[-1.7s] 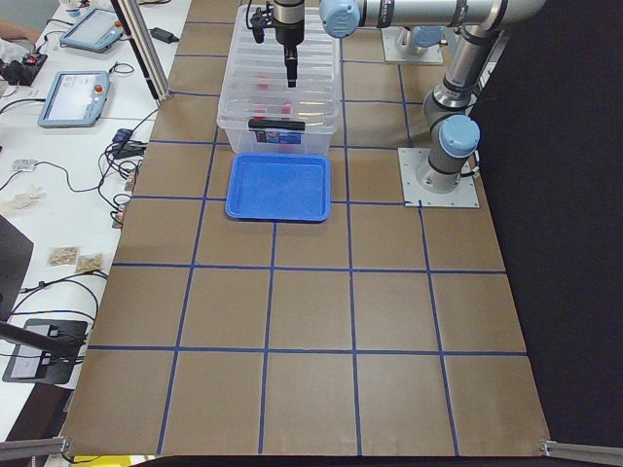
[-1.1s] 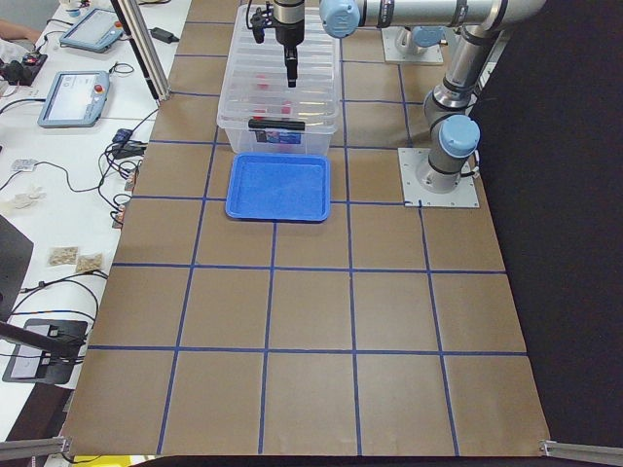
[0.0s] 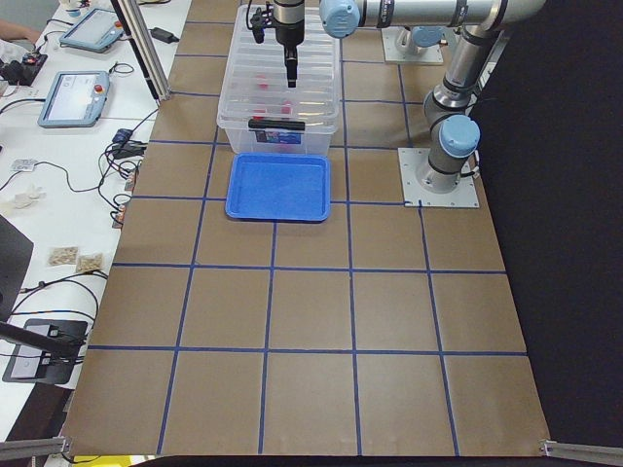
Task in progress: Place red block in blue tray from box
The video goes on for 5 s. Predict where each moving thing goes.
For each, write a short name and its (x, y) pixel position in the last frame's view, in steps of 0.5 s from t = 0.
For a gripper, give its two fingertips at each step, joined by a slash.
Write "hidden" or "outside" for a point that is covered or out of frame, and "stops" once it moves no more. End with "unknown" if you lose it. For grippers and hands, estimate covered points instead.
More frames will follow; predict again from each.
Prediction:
clear plastic box lid: (282, 61) (282, 61) (282, 60) (282, 59) (283, 57) (283, 54) (284, 49) (284, 40) (285, 32) (286, 24) (286, 19)
robot's right gripper: outside outside outside (289, 8)/outside (288, 12)/outside (289, 11)/outside (289, 5)/outside outside outside outside outside

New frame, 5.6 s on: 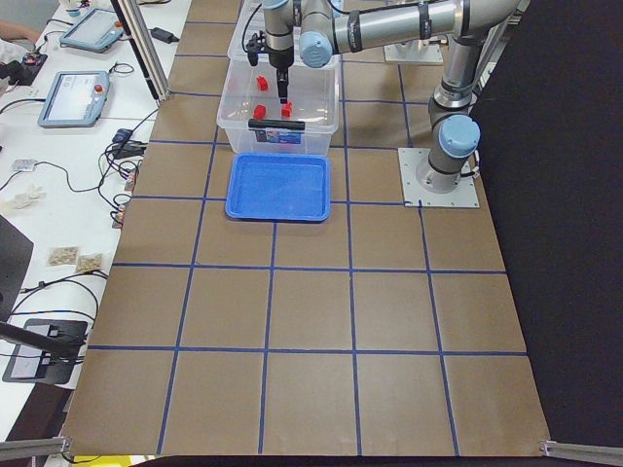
robot's left gripper: (285, 104)/(285, 86) (287, 119)/(287, 103) (287, 123)/(287, 108) (288, 127)/(288, 113) (285, 128)/(285, 114) (285, 131)/(285, 117) (284, 134)/(285, 120) (285, 135)/(285, 122) (286, 134)/(286, 127) (282, 129)/(282, 124) (277, 104)/(277, 98)

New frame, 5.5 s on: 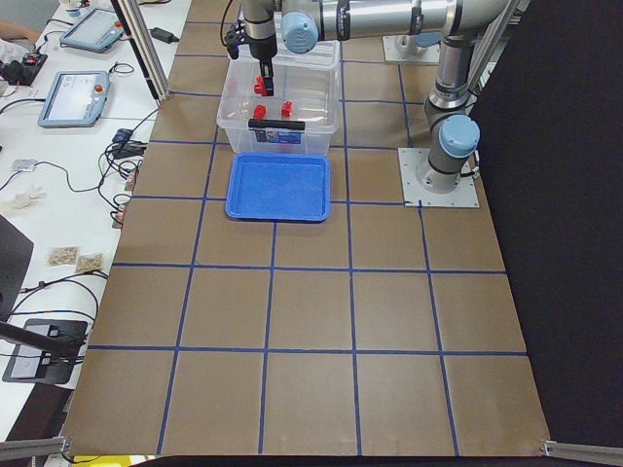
red block: (262, 90) (262, 132) (261, 167) (269, 178) (276, 189) stops
robot's left gripper: (271, 96)/(270, 90) (271, 138)/(271, 132) (271, 173)/(270, 166) (275, 188)/(275, 181) (279, 194)/(279, 182) (267, 189)/(268, 165) (261, 155)/(261, 131) (267, 110)/(268, 88) (278, 87)/(279, 67) (291, 83)/(292, 64) (293, 84)/(294, 65)

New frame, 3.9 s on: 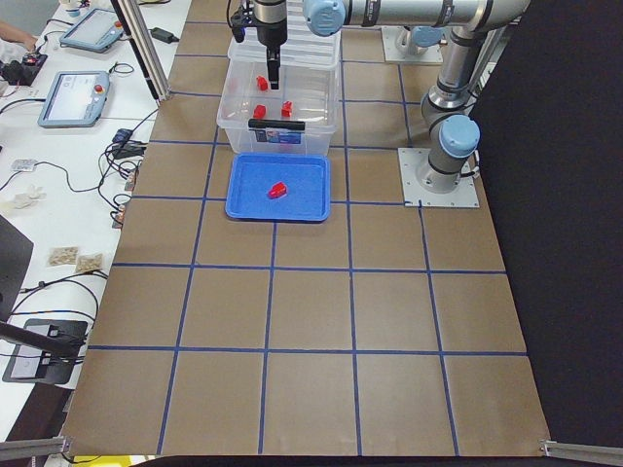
robot's left gripper: (276, 90)/(276, 69) (290, 83)/(291, 64) stops

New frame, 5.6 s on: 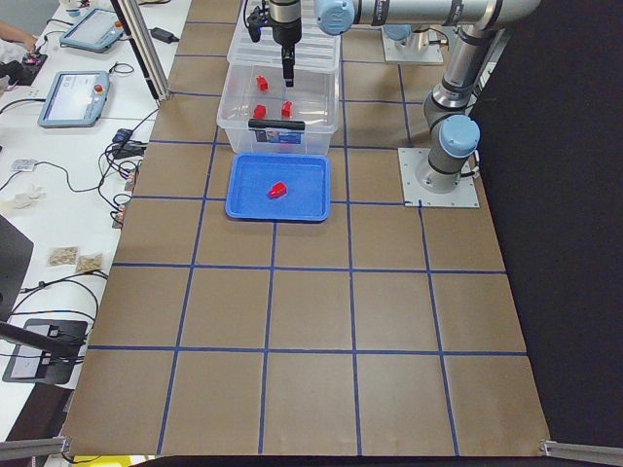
clear plastic box lid: (287, 18) (287, 21) (286, 24) (286, 28) (285, 31) (285, 35) (284, 40) (284, 46) (283, 51) (283, 55) (283, 57)
robot's right gripper: outside outside outside outside outside outside outside outside (300, 3)/outside stops

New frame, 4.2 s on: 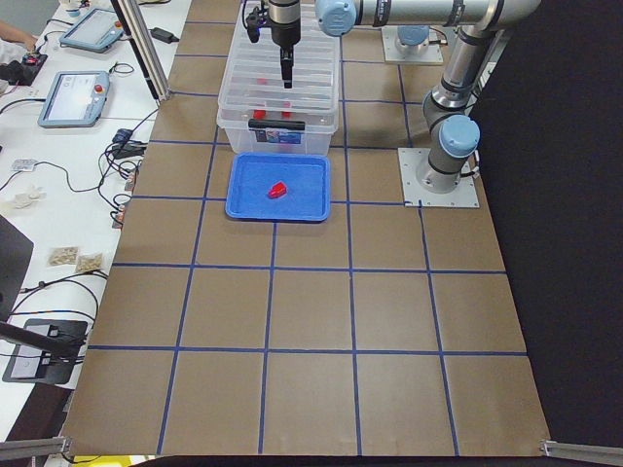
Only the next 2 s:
robot's right gripper: (300, 5)/outside (299, 7)/outside (298, 6)/outside outside outside

